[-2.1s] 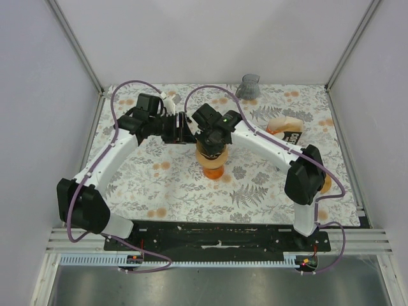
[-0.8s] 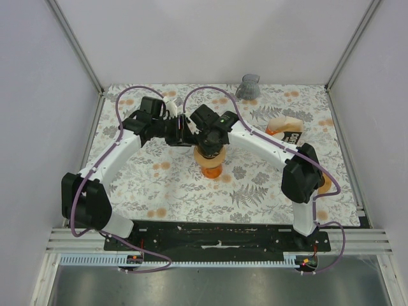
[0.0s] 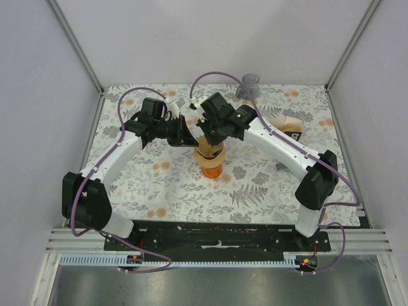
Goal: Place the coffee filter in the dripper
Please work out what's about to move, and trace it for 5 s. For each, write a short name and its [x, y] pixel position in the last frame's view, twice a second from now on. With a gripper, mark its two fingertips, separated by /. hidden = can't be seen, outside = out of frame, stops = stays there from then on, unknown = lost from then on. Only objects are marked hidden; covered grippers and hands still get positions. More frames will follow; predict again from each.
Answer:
robot's left gripper: [198, 145]/[198, 145] [196, 146]/[199, 145] [196, 146]/[198, 145] [196, 145]/[199, 144] [196, 144]/[199, 143] [196, 144]/[199, 144] [196, 144]/[199, 143] [196, 143]/[199, 142] [193, 142]/[200, 141] [188, 134]/[197, 133] [173, 126]/[183, 125]
robot's right gripper: [209, 142]/[209, 142] [212, 134]/[212, 134] [208, 156]/[211, 137] [212, 161]/[209, 148] [211, 155]/[211, 155] [213, 161]/[211, 152] [211, 155]/[211, 155] [213, 160]/[210, 149] [214, 161]/[210, 141] [212, 158]/[212, 157] [213, 192]/[213, 192]

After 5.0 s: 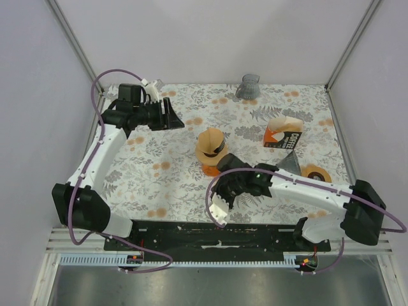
orange carafe with wood-collared dripper: [212, 154] [212, 154] [212, 136] [214, 122] stops
brown paper coffee filter: [211, 140] [211, 140] [212, 123] [213, 108] stops
robot's left gripper: [174, 126]/[184, 125] [170, 125]/[180, 123] [168, 124]/[178, 122] [165, 122]/[175, 120] [164, 122]/[174, 119] [160, 121]/[174, 119] [156, 120]/[170, 119] stops
robot's right gripper: [211, 191]/[211, 191] [210, 180]/[210, 180] [211, 162]/[211, 162] [208, 142]/[208, 142] [203, 170]/[199, 165] [206, 133]/[213, 108] [242, 76]/[259, 73] [256, 78]/[265, 85] [256, 80]/[261, 86] [257, 87]/[257, 87] [265, 81]/[265, 81]

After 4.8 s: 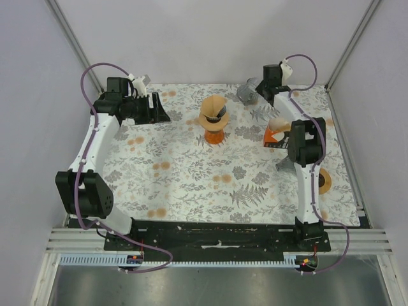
glass pitcher: [249, 92] [248, 70] [218, 154] [215, 177] [213, 178] stops
robot's right gripper: [262, 89]/[262, 89] [264, 61]/[264, 61] [222, 138]/[222, 138] [212, 165]/[212, 165] [208, 168]/[209, 162] [227, 138]/[241, 124] [281, 144]/[301, 150] [281, 156]/[295, 163] [290, 151]/[307, 161] [318, 162]/[327, 181] [321, 176]/[325, 187]

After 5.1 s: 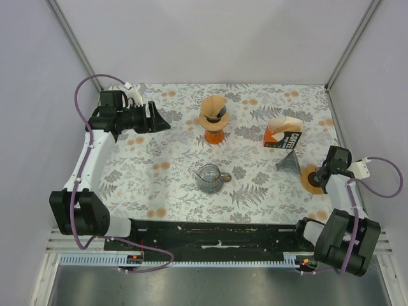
wooden ring holder: [316, 179] [316, 179] [321, 165] [326, 149] [313, 132] [263, 137] [223, 142] [218, 141] [204, 139] [204, 144] [203, 149]
robot's left gripper: [158, 127]/[169, 126] [158, 127]/[169, 126] [158, 127]/[169, 126] [158, 127]/[169, 126] [158, 127]/[170, 126] [191, 114]/[202, 120] [207, 130]/[217, 135] [215, 138]/[215, 138] [201, 139]/[201, 139] [195, 161]/[195, 161] [199, 159]/[198, 160]
robot's right gripper: [322, 176]/[326, 187] [320, 178]/[325, 191] [321, 180]/[322, 182] [332, 169]/[332, 169] [316, 123]/[316, 123] [252, 128]/[252, 128] [228, 138]/[228, 138] [227, 139]/[228, 138] [235, 120]/[256, 110] [222, 132]/[239, 121] [206, 148]/[218, 140]

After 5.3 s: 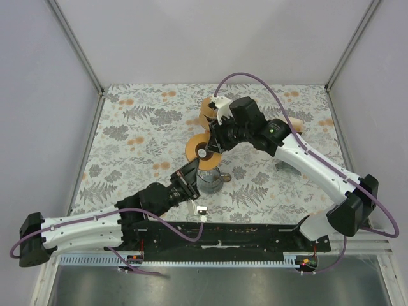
wooden ring holder: [203, 151] [208, 155] [214, 159] [210, 169] [210, 173] stops
ribbed glass dripper cone: [289, 164] [289, 164] [289, 164] hidden hidden [289, 164] [289, 164] [289, 166] [280, 159] [256, 154] [229, 157]
robot's left gripper: [198, 159]/[198, 159] [199, 146]/[193, 155] [163, 125]/[172, 146] [164, 153]/[179, 160] [168, 156]/[183, 160] [169, 155]/[183, 160] [170, 145]/[184, 150] [171, 144]/[185, 149] [173, 144]/[186, 149] [180, 129]/[192, 135] [198, 138]/[211, 151]
robot's right gripper: [207, 147]/[213, 143] [216, 144]/[223, 140] [221, 155]/[227, 151] [212, 166]/[218, 162] [213, 169]/[219, 165] [216, 163]/[230, 152] [279, 147]/[300, 150] [283, 154]/[295, 159] [283, 159]/[283, 159] [247, 150]/[247, 150] [222, 170]/[222, 170]

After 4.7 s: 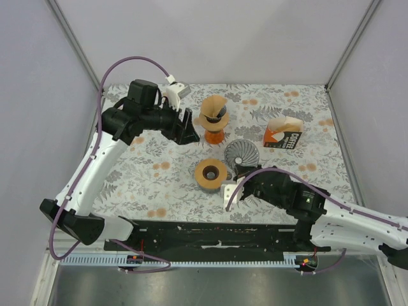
ribbed glass dripper cone: [242, 155] [220, 159] [217, 159] [208, 155] [208, 159] [208, 163] [208, 166] stops
robot's left gripper: [187, 130]/[199, 139] [204, 148]/[212, 157] [207, 152]/[207, 152] [198, 150]/[198, 150] [199, 156]/[199, 156] [199, 162]/[199, 162] [199, 165]/[199, 165] [198, 170]/[198, 170] stops
robot's right gripper: [235, 166]/[235, 166] [216, 170]/[216, 170] [213, 176]/[212, 166] [224, 136]/[241, 123] [217, 155]/[222, 153] [219, 157]/[219, 157] [218, 160]/[218, 160] [218, 164]/[218, 164] [216, 162]/[216, 162] stops

